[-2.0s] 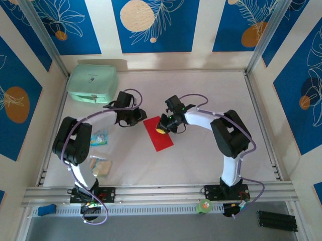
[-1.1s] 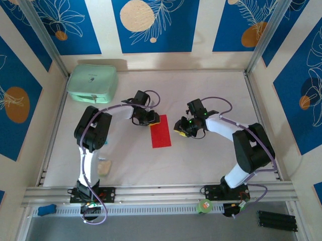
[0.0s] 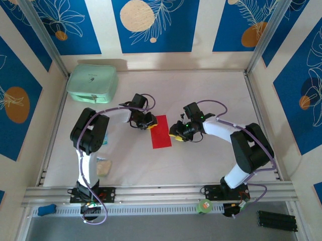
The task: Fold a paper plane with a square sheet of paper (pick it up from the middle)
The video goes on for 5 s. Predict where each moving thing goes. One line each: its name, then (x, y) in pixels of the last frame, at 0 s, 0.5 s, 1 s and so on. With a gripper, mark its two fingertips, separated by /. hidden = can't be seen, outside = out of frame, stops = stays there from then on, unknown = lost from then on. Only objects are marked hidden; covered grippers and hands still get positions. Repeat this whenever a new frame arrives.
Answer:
robot's right gripper: (171, 135)/(176, 138) (169, 141)/(174, 144) (169, 144)/(173, 146) (168, 142)/(171, 144) (169, 142)/(170, 142) (170, 141)/(170, 141) (168, 140)/(168, 140) (158, 132)/(158, 132) stops

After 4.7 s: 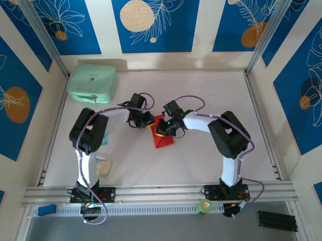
robot's left gripper: (151, 124)/(154, 123) (151, 124)/(154, 123) (151, 124)/(154, 123) (152, 125)/(154, 123) (148, 123)/(152, 121) (138, 118)/(143, 114) (145, 130)/(149, 127) (152, 131)/(153, 130) (155, 133)/(155, 133) stops

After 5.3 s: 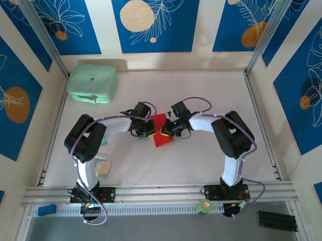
robot's left gripper: (154, 134)/(154, 134) (153, 133)/(153, 133) (158, 135)/(159, 135) (159, 140)/(160, 139) (158, 141)/(159, 140) (157, 142)/(158, 142) stops
robot's right gripper: (163, 133)/(163, 133) (164, 133)/(164, 133) (164, 133)/(164, 133) (164, 133)/(164, 133) (164, 133)/(164, 133) (164, 133)/(164, 133) (164, 133)/(164, 133) (163, 132)/(163, 132) (162, 135)/(162, 135) (174, 125)/(174, 125) (167, 127)/(167, 127)

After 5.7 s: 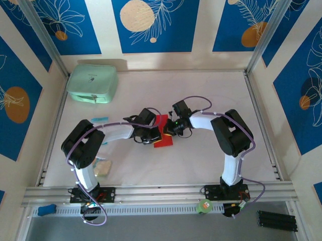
robot's left gripper: (159, 140)/(160, 140) (161, 140)/(162, 140) (160, 143)/(160, 143) (154, 149)/(155, 149) (158, 139)/(158, 139) (157, 140)/(157, 140) (158, 130)/(159, 130) (154, 131)/(154, 131) stops
robot's right gripper: (165, 133)/(165, 133) (165, 133)/(165, 133) (165, 133)/(165, 133) (165, 133)/(165, 133) (164, 132)/(164, 132) (165, 125)/(166, 125) (168, 125)/(172, 127) (167, 126)/(171, 129) (163, 131)/(168, 134) (163, 130)/(167, 133) (161, 129)/(164, 131)

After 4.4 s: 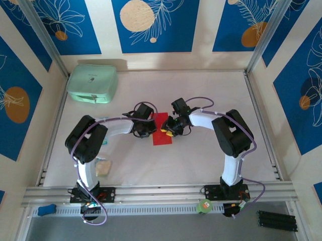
red folded paper: (162, 129) (160, 128) (160, 128) (160, 122) (158, 116) (155, 111) (154, 111) (142, 114) (135, 118) (142, 125) (143, 126)
robot's left gripper: (154, 131)/(154, 131) (154, 131)/(154, 131) (154, 131)/(154, 131) (147, 128)/(151, 126) (144, 127)/(153, 117) (155, 119)/(158, 114) (156, 117)/(156, 117) (141, 118)/(141, 118) (131, 124)/(132, 124) (144, 129)/(151, 130) (130, 116)/(142, 111)
robot's right gripper: (163, 131)/(168, 133) (162, 129)/(165, 131) (162, 131)/(164, 132) (162, 129)/(162, 129) (161, 113)/(161, 113) (159, 110)/(159, 110) (161, 113)/(162, 115) (178, 110)/(186, 114) (193, 115)/(203, 119) (201, 118)/(211, 123) (175, 126)/(184, 128)

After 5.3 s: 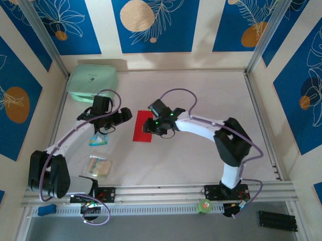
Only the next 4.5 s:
red folded paper: (143, 126) (144, 126) (149, 129) (154, 133) stops
robot's left gripper: (115, 122)/(129, 115) (113, 122)/(127, 115) (121, 124)/(133, 116) (129, 136)/(141, 128) (140, 142)/(150, 136) (143, 144)/(149, 140) (145, 143)/(149, 141) (145, 139)/(149, 137) (148, 138)/(152, 137) (149, 139)/(153, 137)
robot's right gripper: (147, 130)/(153, 131) (142, 130)/(147, 131) (149, 132)/(153, 133) (155, 131)/(159, 131) (159, 133)/(161, 134) stops

